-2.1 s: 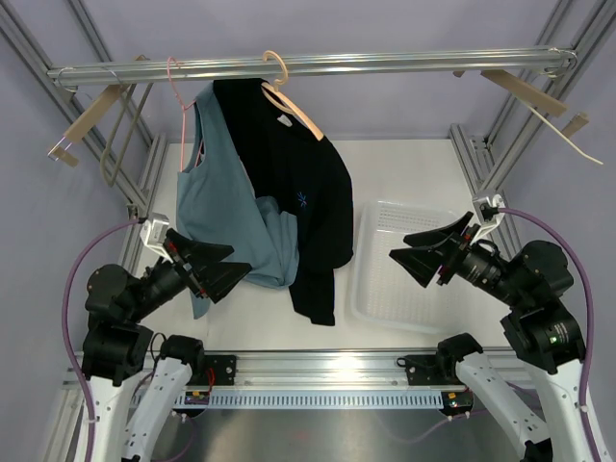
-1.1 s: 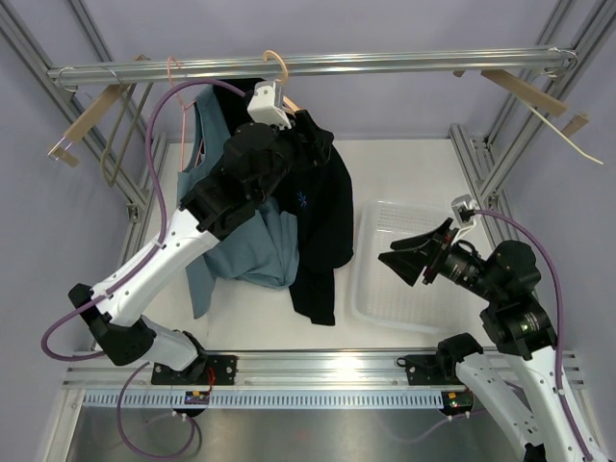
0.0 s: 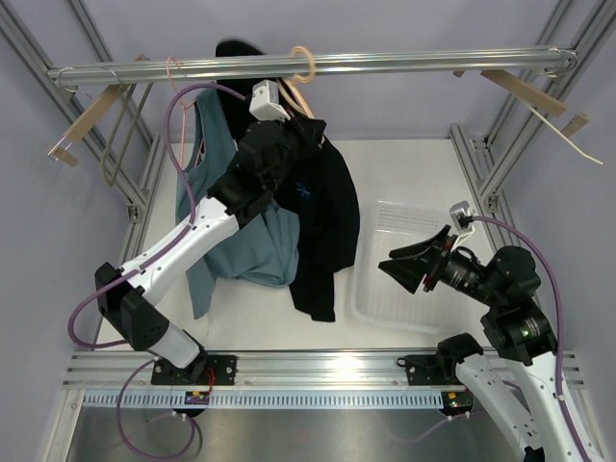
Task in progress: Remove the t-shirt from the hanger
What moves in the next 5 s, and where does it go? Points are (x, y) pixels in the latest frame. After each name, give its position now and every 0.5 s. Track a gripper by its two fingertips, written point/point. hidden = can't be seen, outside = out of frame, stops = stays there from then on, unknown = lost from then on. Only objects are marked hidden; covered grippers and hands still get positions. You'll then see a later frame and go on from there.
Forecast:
black t-shirt: (299, 180) (292, 183) (290, 204) (287, 224) (276, 214) (256, 203) (259, 203) (283, 210) (282, 214) (283, 213) (316, 170)
blue t-shirt: (228, 212) (228, 200) (225, 200) (219, 199) (213, 196) stops
beige plastic hanger: (285, 93) (286, 110) (275, 135) (264, 157) (247, 164) (220, 170) (210, 187) (222, 213) (228, 228) (233, 239) (224, 228)
robot's left gripper: (319, 122)/(321, 121) (309, 139)/(310, 139) (306, 162)/(307, 161) (281, 179)/(282, 179) (273, 183)/(272, 183) (219, 194)/(217, 195) (230, 233)/(228, 235) (224, 287)/(222, 289) (230, 301)/(228, 303) (223, 311)/(221, 313) (217, 307)/(216, 310)
robot's right gripper: (380, 263)/(390, 252) (367, 259)/(376, 248) (319, 284)/(331, 261) (283, 280)/(301, 258) (274, 298)/(274, 298) (265, 328)/(265, 328) (304, 263)/(304, 263) (335, 185)/(335, 185) (277, 213)/(297, 191) (279, 202)/(279, 202) (344, 113)/(344, 113)

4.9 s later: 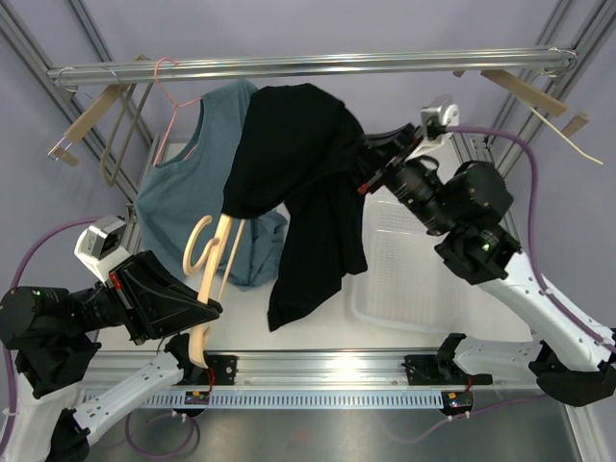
black t-shirt: (304, 183) (408, 78) (417, 142) (413, 208) (410, 264) (407, 268) stops
beige plastic hanger: (227, 229) (204, 221) (224, 216) (239, 210) (260, 204) (312, 195) (329, 155) (336, 131) (340, 116) (338, 115) (331, 115)
robot's left gripper: (220, 307)/(218, 309) (190, 315)/(188, 318) (223, 291)/(221, 294) (221, 290)/(220, 292) (249, 268)/(248, 270) (317, 224)/(317, 224) (335, 171)/(336, 170) (346, 142)/(346, 141) (348, 125)/(348, 124) (346, 121)/(346, 120) (339, 130)/(339, 125)
robot's right gripper: (332, 134)/(332, 134) outside (422, 91)/(422, 91) (465, 139)/(465, 139) (421, 234)/(421, 234) (395, 260)/(411, 269) (419, 246)/(445, 259) (420, 244)/(449, 255) (409, 248)/(438, 256) (406, 249)/(435, 257) (404, 250)/(432, 257)

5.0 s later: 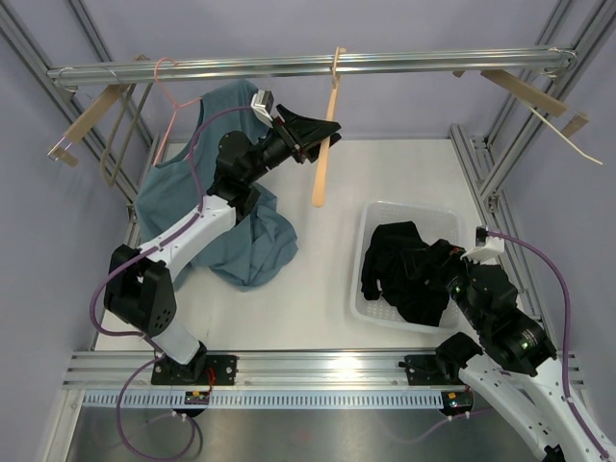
blue t-shirt: (216, 198) (216, 198) (216, 198) (216, 198) (216, 198) (218, 197) (228, 199) (231, 212) (227, 210) (225, 238) (218, 252)
beige plastic hanger: (330, 115) (329, 115) (331, 108) (333, 102) (328, 108) (329, 108) (325, 109) (324, 112) (323, 111) (324, 109) (328, 108)
pink wire hanger: (190, 116) (190, 116) (190, 116) (190, 116) (190, 116) (188, 117) (180, 119) (174, 121) (182, 132) (176, 178) (169, 201)
robot's left gripper: (339, 134)/(338, 124) (315, 151)/(320, 141) (200, 152)/(229, 150) (158, 142)/(193, 136) (151, 136)/(181, 130) (163, 136)/(179, 133) (180, 142)/(181, 142) (179, 135)/(180, 134) (186, 147)/(187, 147) (181, 193)/(181, 193) (172, 206)/(172, 206)
robot's right gripper: (404, 250)/(432, 257) (404, 249)/(432, 256) (395, 249)/(421, 251) (378, 256)/(403, 251) (368, 259)/(390, 251) (366, 260)/(389, 251) (363, 259)/(385, 251) (346, 265)/(367, 254) (320, 273)/(343, 258) (255, 328)/(278, 295) (175, 359)/(204, 314)

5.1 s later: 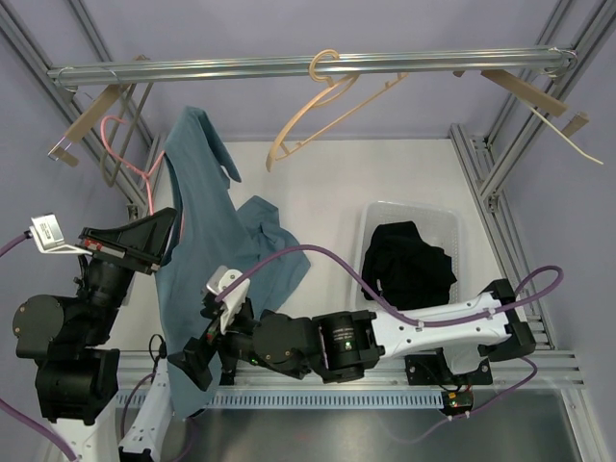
blue t-shirt: (218, 254) (218, 252) (227, 264) (230, 228) (248, 227) (258, 239) (269, 252) (315, 221) (397, 163) (412, 194) (406, 256)
pink wire hanger: (167, 204) (167, 207) (171, 219) (154, 250) (158, 266) (171, 267) (183, 269) (190, 268) (192, 263) (194, 254) (195, 234)
robot's left gripper: (171, 207)/(172, 207) (171, 209)/(172, 209) (182, 200)/(182, 200) (143, 300)/(143, 301) (158, 298)/(157, 299) (177, 294)/(177, 295) (182, 311)/(181, 312) (186, 307)/(185, 308) (181, 312)/(181, 313) (183, 301)/(183, 302) (192, 271)/(192, 272)
robot's right gripper: (170, 356)/(201, 313) (187, 326)/(187, 326) (221, 390)/(221, 390) (269, 317)/(269, 317) (306, 207)/(306, 207) (280, 198)/(317, 167) (269, 208)/(270, 205) (350, 171)/(350, 171) (487, 51)/(487, 51) (426, 144)/(426, 144) (446, 227)/(446, 227)

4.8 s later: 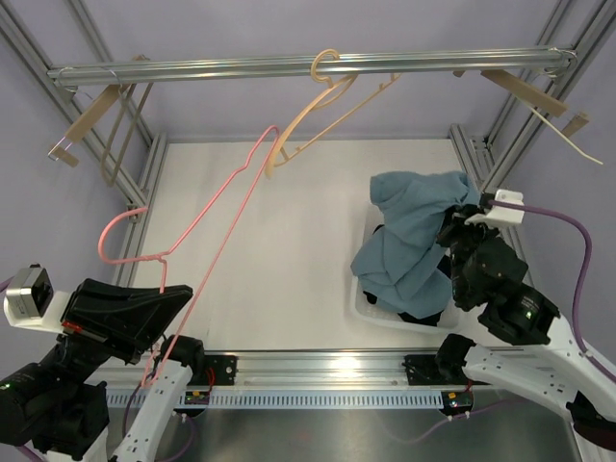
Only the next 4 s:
black t-shirt: (407, 269) (406, 269) (399, 269) (393, 269) stops
blue t-shirt: (412, 239) (400, 278) (394, 278) stops
pink wire hanger: (195, 245) (194, 221) (195, 209) (207, 179) (229, 142) (232, 139) (248, 128) (242, 130) (252, 121)
robot's left gripper: (187, 287)/(187, 287) (195, 245)/(195, 246) (198, 220)/(198, 220) (220, 177)/(221, 177) (241, 132)/(241, 132) (247, 137)/(247, 137) (240, 152)/(247, 148) (220, 165)/(243, 159) (202, 243)/(225, 259)
robot's right gripper: (452, 201)/(452, 201) (421, 255)/(421, 255) (401, 256)/(404, 258) (407, 239)/(437, 251) (420, 235)/(449, 243) (415, 237)/(443, 242) (427, 227)/(453, 229) (454, 221)/(480, 220) (513, 256)/(533, 245)

